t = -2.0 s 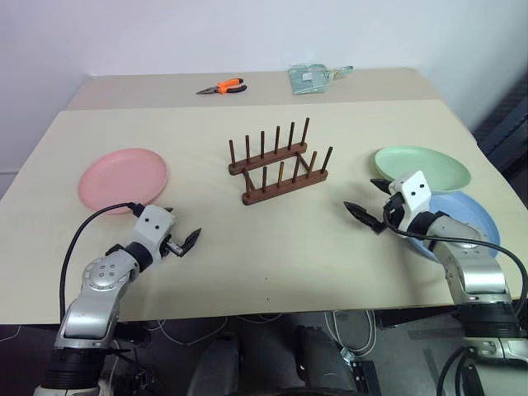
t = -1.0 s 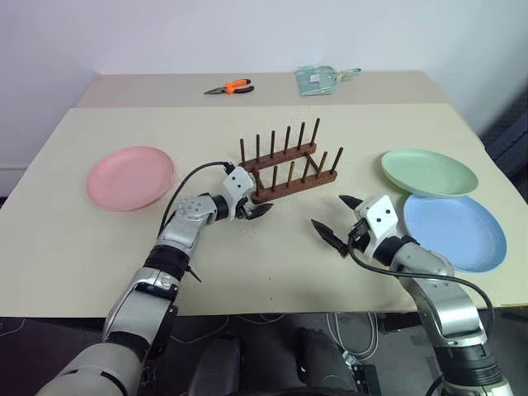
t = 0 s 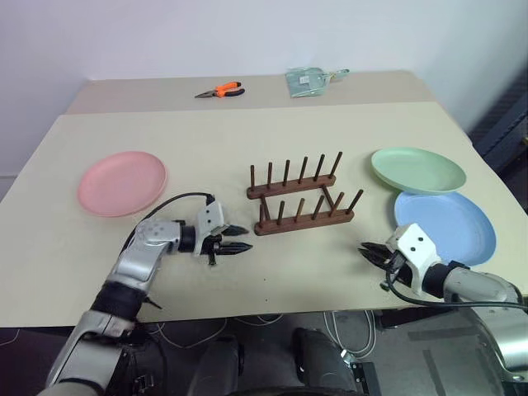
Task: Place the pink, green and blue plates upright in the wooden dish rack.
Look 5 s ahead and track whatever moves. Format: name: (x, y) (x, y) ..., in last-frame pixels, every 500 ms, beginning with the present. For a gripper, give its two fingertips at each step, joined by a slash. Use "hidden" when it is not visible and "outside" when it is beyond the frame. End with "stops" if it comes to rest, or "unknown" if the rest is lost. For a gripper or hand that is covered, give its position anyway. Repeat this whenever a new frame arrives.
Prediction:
wooden dish rack: (302, 198) (305, 181) (303, 173) stops
pink plate: (122, 183) (129, 181) (126, 181) (124, 181) (167, 141) (261, 90) (299, 79) (354, 82) (356, 104) (353, 112) (351, 138)
left gripper: (249, 231)/(253, 246) (274, 212)/(280, 219) (203, 199)/(208, 203) (120, 192)/(125, 195) (132, 154)/(136, 157) (213, 93)/(216, 96) (202, 55)/(209, 54) (235, 161)/(255, 176) (285, 201)/(299, 226) (283, 205)/(298, 231) (284, 205)/(299, 231)
right gripper: (357, 248)/(361, 243) (337, 212)/(342, 208) (318, 214)/(330, 199) (296, 223)/(317, 196) (294, 201)/(317, 166) (288, 143)/(299, 135) (297, 128)/(302, 126) (344, 116)/(349, 110) (347, 126)/(353, 121) (351, 126)/(360, 120) (372, 140)/(394, 127)

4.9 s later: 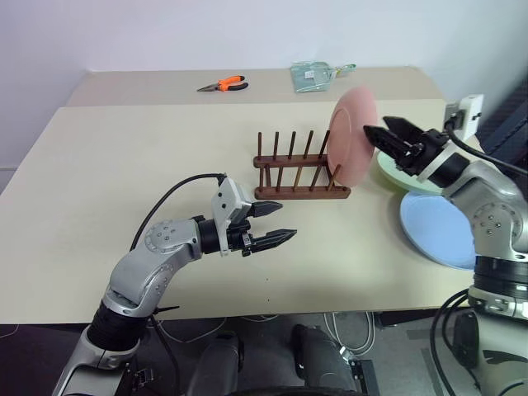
green plate: (423, 168) (421, 167) (429, 160) (402, 72) (358, 72) (322, 119) (313, 139) (313, 141) (309, 141) stops
blue plate: (450, 229) (447, 226) (449, 226) (449, 226) (449, 226) (449, 226) (451, 227) (455, 225) (423, 196) (336, 142) (267, 112)
left gripper: (283, 205)/(298, 231) (290, 207)/(303, 233) (285, 208)/(299, 233) (245, 190)/(261, 210) (229, 185)/(246, 203) (234, 188)/(252, 207) (245, 194)/(260, 215) (257, 201)/(271, 223) (251, 200)/(266, 221) (222, 193)/(239, 211) (200, 188)/(219, 204)
right gripper: (363, 126)/(383, 117) (406, 197)/(436, 167) (430, 185)/(434, 180) (396, 93)/(403, 89) (348, 86)/(356, 83) (313, 120)/(337, 114) (364, 176)/(396, 159) (414, 216)/(433, 203) (397, 187)/(404, 181) (324, 118)/(331, 114) (264, 78)/(271, 76)

